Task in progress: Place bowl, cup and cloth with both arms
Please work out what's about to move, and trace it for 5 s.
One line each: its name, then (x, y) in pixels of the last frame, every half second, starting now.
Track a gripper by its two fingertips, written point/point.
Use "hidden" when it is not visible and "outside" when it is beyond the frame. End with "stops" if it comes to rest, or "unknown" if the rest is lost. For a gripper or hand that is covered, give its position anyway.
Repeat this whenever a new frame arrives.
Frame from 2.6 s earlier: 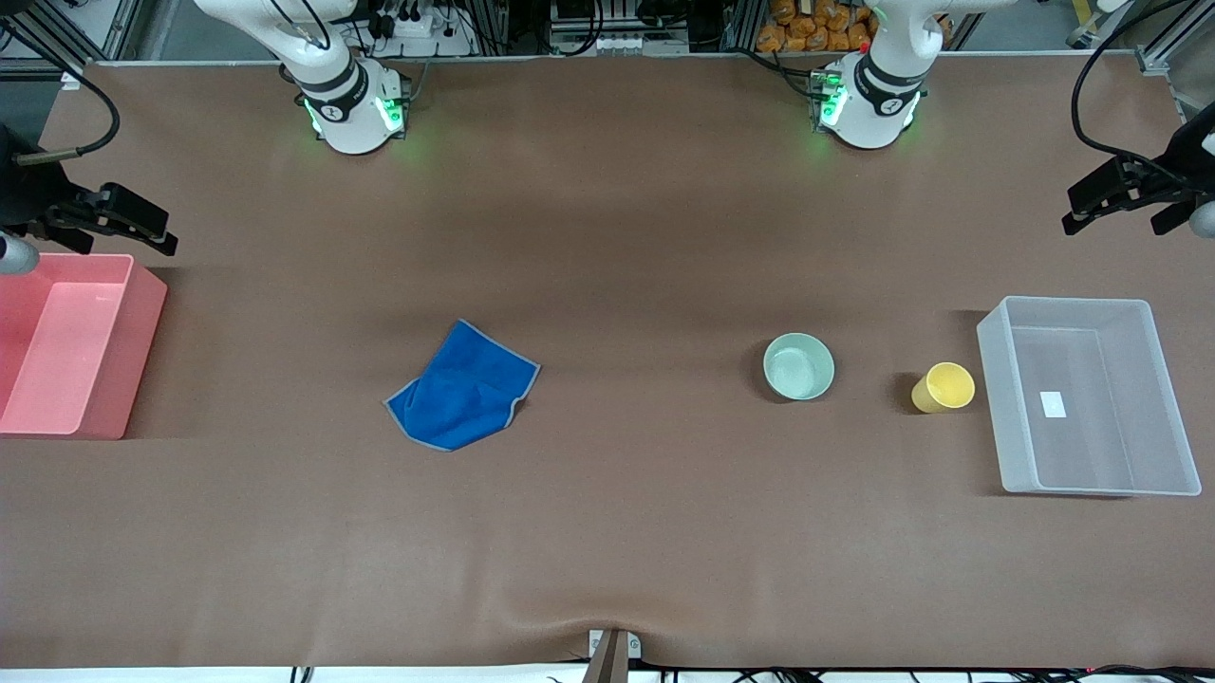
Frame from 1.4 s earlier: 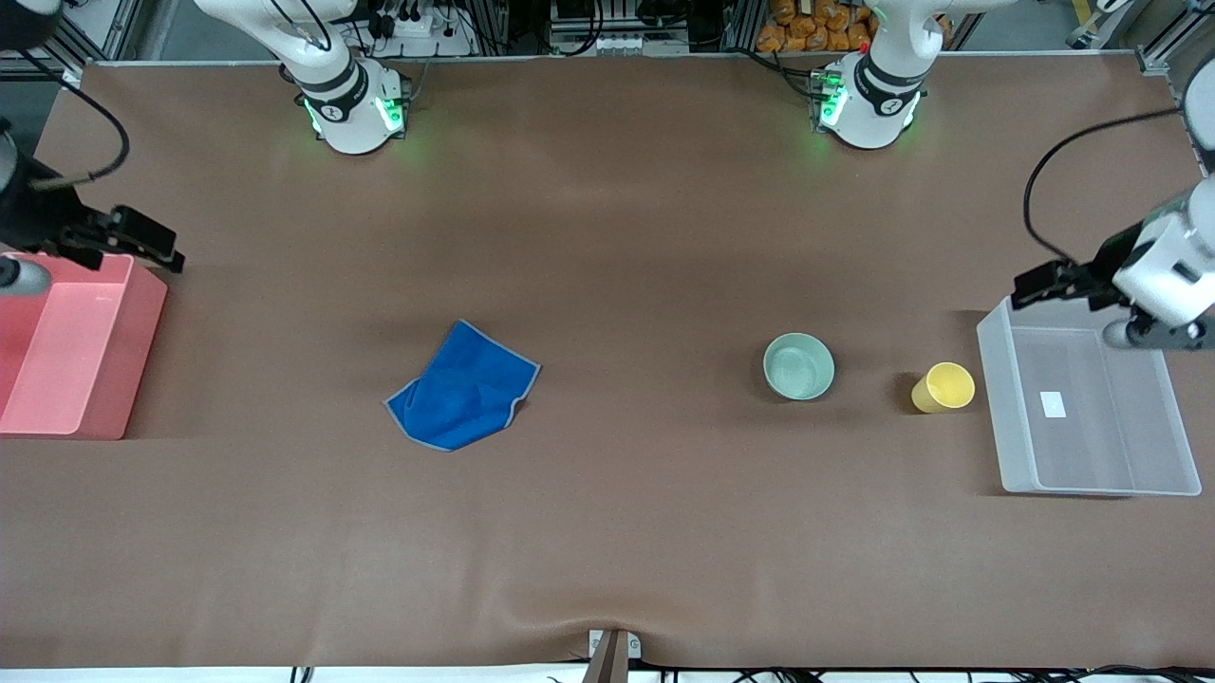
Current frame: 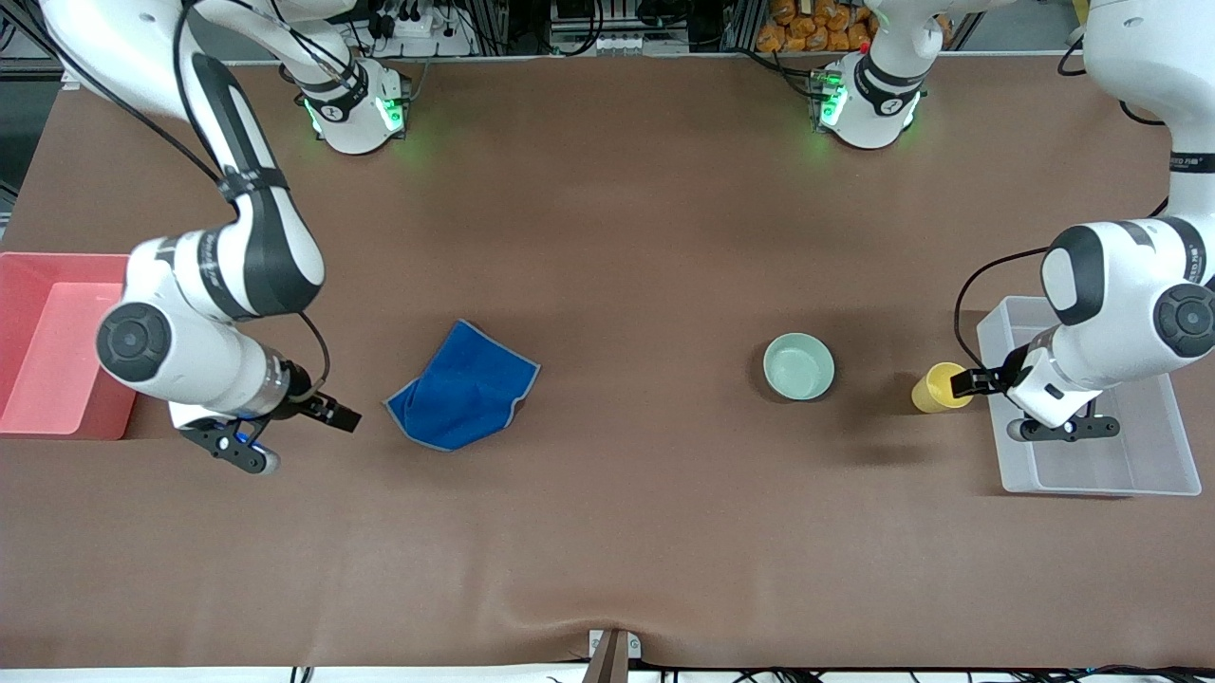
blue cloth: (463, 387) (463, 387) (463, 387) (463, 387) (463, 387) (463, 387) (456, 392) (445, 399) (400, 409) (372, 386) (335, 398)
yellow cup: (944, 387) (944, 387) (944, 387) (967, 400) (1015, 405) (1063, 410) (1072, 424) (1063, 440) stops
left gripper: (357, 425)/(289, 414) (378, 446)/(317, 431) (407, 436)/(377, 417) (428, 418)/(402, 405) (435, 415)/(416, 406) (442, 412)/(430, 407) (432, 416)/(424, 413) (415, 421)/(407, 419) (379, 423)/(372, 421) (364, 393)/(356, 393) (316, 398)/(308, 400)
right gripper: (953, 387)/(1002, 383) (942, 387)/(981, 385) (945, 382)/(965, 382) (979, 391)/(986, 394) (1030, 397)/(1036, 402) (1081, 404)/(1087, 409) (1088, 418)/(1094, 424) (1074, 435)/(1080, 440) (1067, 438)/(1073, 444) (1058, 443)/(1092, 443) (1072, 420)/(1135, 416)

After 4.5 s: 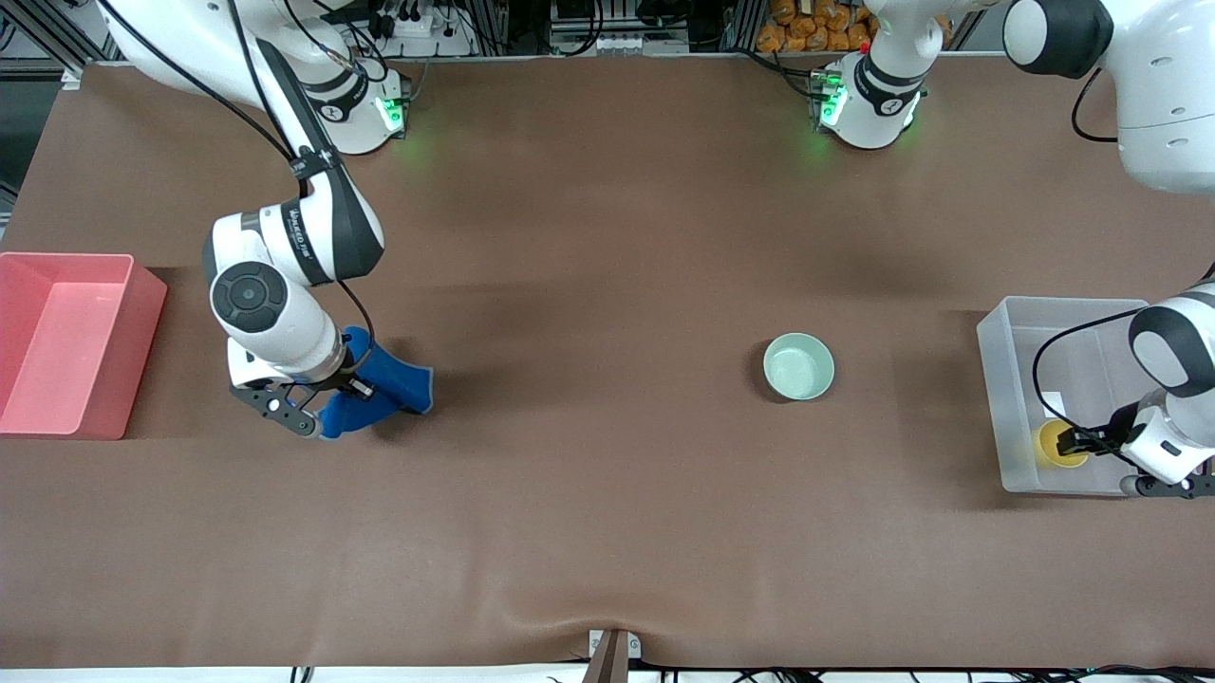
blue cloth: (374, 385) (336, 398) (231, 365) (121, 329) (54, 250) (26, 241) (27, 263) (32, 285) (42, 296) (52, 296) (63, 299)
pale green bowl: (797, 366) (797, 366) (797, 366) (797, 366) (797, 366) (798, 366) (841, 373) (918, 385) (1047, 357) (1100, 348) (1080, 357)
left gripper: (366, 393)/(359, 393) (318, 398)/(311, 400) (200, 362)/(195, 366) (78, 324)/(74, 329) outside outside outside outside outside (8, 286)/(4, 292) (24, 286)/(20, 292)
right gripper: (1057, 444)/(1090, 444) (1072, 421)/(1133, 417) (953, 386)/(1007, 384) (826, 350)/(870, 350) (820, 353)/(852, 351) (815, 357)/(831, 359) (855, 363)/(862, 369) (939, 374)/(944, 382) (1075, 348)/(1081, 355) (1130, 341)/(1136, 349) (1109, 350)/(1115, 356)

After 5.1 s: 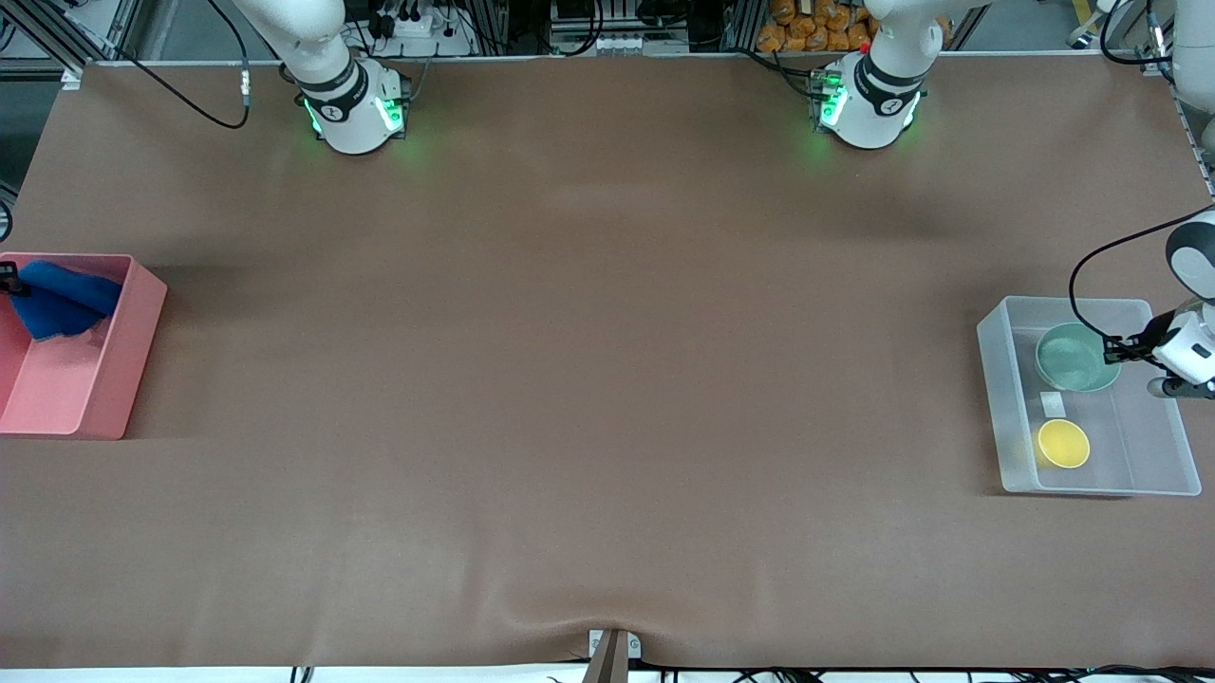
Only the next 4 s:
blue cloth: (65, 300) (66, 316) (72, 326) stops
left gripper: (27, 286)/(23, 292) (44, 290)/(10, 299) (37, 287)/(2, 292) (42, 277)/(0, 281) (63, 266)/(0, 266) (78, 231)/(5, 226) (99, 189)/(21, 184) (109, 187)/(28, 183) (119, 185)/(34, 182)
right gripper: (1105, 351)/(1111, 357) (1087, 353)/(1094, 360) (1080, 369)/(1114, 375) (1098, 366)/(1159, 373) (1105, 352)/(1177, 358) (1053, 326)/(1129, 326) (1055, 265)/(1136, 267) (1069, 265)/(1154, 267) (1083, 264)/(1172, 266)

